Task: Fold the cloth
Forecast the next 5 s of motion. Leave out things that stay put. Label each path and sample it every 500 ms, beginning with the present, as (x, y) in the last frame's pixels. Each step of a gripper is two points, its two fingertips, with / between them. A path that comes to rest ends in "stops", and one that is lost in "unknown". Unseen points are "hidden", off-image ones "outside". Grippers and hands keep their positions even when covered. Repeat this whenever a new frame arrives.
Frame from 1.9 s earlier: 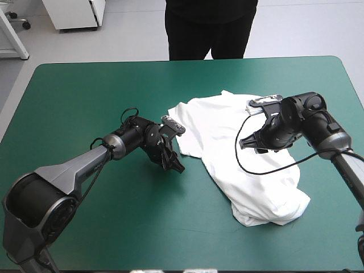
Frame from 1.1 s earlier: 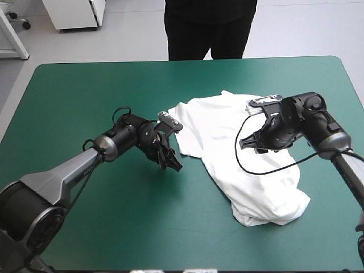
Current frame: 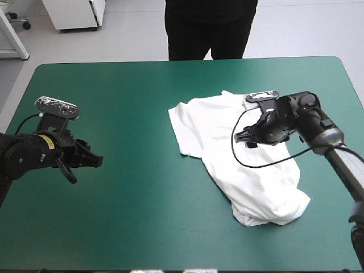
white T-shirt: (243, 155) (243, 155) (242, 155) (225, 163) (202, 175) (188, 183) (182, 187) stops
left gripper: (79, 154)/(84, 146) (81, 154)/(86, 147) (81, 154)/(86, 147) (81, 154)/(86, 147) (81, 154)/(86, 147) (81, 154)/(86, 147) (81, 154)/(86, 147) (80, 153)/(85, 145) (91, 158)/(99, 146) (97, 159)/(105, 148) (102, 165)/(110, 154)
right gripper: (251, 147)/(246, 134) (243, 148)/(241, 136) (244, 142)/(243, 137) (212, 153)/(211, 150) (185, 172)/(183, 170) (171, 179)/(167, 173) (165, 175)/(157, 164) (183, 162)/(174, 148) (233, 161)/(225, 143) (247, 163)/(238, 141) (249, 163)/(239, 141)

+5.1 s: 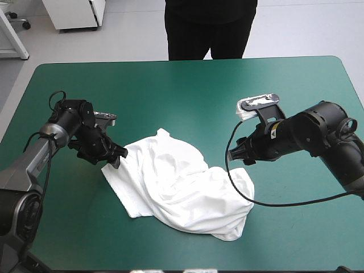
white T-shirt: (180, 189) (180, 188) (180, 188) (180, 188) (180, 181) (180, 172) (181, 163) (173, 131) (165, 99) (162, 80) (172, 110)
left gripper: (103, 167)/(111, 155) (108, 168)/(111, 164) (109, 169)/(111, 167) (109, 169)/(111, 167) (107, 158)/(109, 156) (105, 143)/(107, 141) (102, 129)/(105, 126) outside outside outside outside
right gripper: (249, 163)/(239, 141) (250, 162)/(241, 140) (247, 172)/(240, 154) (241, 181)/(237, 167) (242, 171)/(240, 161) (246, 156)/(244, 149) (250, 141)/(249, 138) outside outside outside outside

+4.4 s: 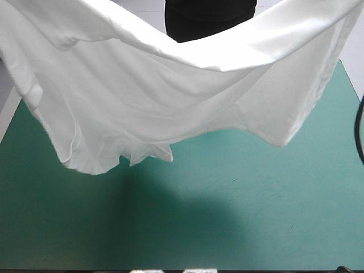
white T-shirt: (159, 74) (170, 103) (181, 133) (189, 156) (189, 157) (189, 157) (189, 157) (189, 157) (189, 157) (186, 155) (184, 153)
left gripper: outside outside outside (134, 71)/(137, 67) (139, 84)/(145, 76) (124, 68)/(135, 54) (100, 104)/(111, 89) (100, 152)/(108, 140) (101, 161)/(107, 149) (97, 161)/(102, 152) (94, 161)/(97, 156)
right gripper: outside outside outside (260, 94)/(259, 90) (257, 99)/(257, 89) (271, 84)/(268, 70) (276, 84)/(273, 69) (277, 85)/(274, 70) stops

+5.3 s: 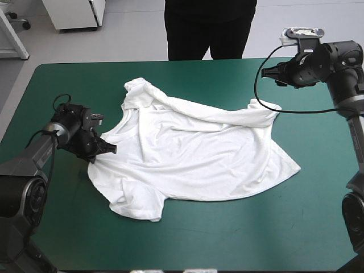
white T-shirt: (183, 152) (153, 142) (141, 137) (133, 134) stops
left gripper: (92, 160)/(94, 158) (59, 130)/(61, 127) (49, 119)/(51, 116) (43, 112)/(46, 108) (63, 112)/(72, 101) (113, 120)/(124, 108) (159, 150)/(173, 137) (186, 176)/(200, 164) (197, 191)/(213, 181) (198, 191)/(208, 184) (199, 188)/(202, 186)
right gripper: (280, 86)/(277, 71) (280, 86)/(277, 72) (280, 86)/(276, 71) (279, 85)/(275, 71) (278, 87)/(275, 72) (279, 89)/(275, 74) (279, 90)/(276, 75) (283, 90)/(281, 75) (288, 88)/(287, 73) (288, 88)/(286, 73) (279, 93)/(277, 79)

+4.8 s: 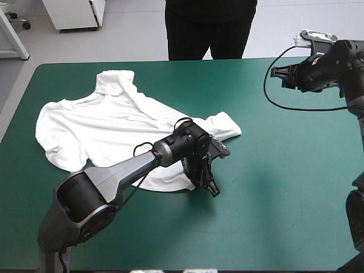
white T-shirt: (133, 134) (133, 134) (133, 134) (133, 134) (133, 131) (132, 127) (131, 122) (157, 84) (177, 66) (178, 91) (173, 107)
left gripper: (199, 188)/(202, 185) (198, 188)/(201, 186) (198, 188)/(200, 186) (198, 189)/(201, 186) (181, 170)/(184, 167) (155, 140)/(158, 137) (129, 110)/(132, 106) (95, 55)/(100, 50) outside outside outside
right gripper: (287, 88)/(286, 73) (268, 100)/(265, 87) (249, 113)/(245, 100) (238, 123)/(234, 112) (238, 118)/(234, 109) (242, 105)/(240, 98) (247, 91)/(245, 88) (265, 47)/(263, 42) outside outside outside

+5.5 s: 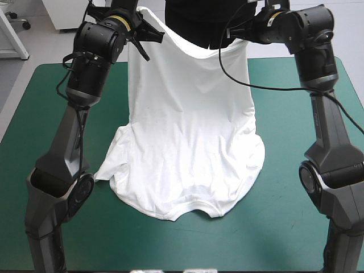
white T-shirt: (184, 130) (184, 143) (184, 145) stops
left gripper: (137, 16)/(140, 13) (143, 60)/(146, 58) (142, 67)/(147, 62) (141, 73)/(149, 64) (128, 101)/(138, 89) (108, 146)/(118, 131) (103, 187)/(114, 171) (109, 195)/(118, 180) (112, 191)/(118, 181) (112, 188)/(115, 184) (113, 187)/(115, 185)
right gripper: (243, 39)/(241, 36) (236, 64)/(234, 61) (234, 69)/(232, 63) (232, 74)/(230, 64) (240, 86)/(237, 74) (255, 104)/(251, 90) (261, 112)/(257, 98) (261, 113)/(257, 98) (261, 113)/(257, 98) (252, 122)/(246, 107) (249, 151)/(245, 137)

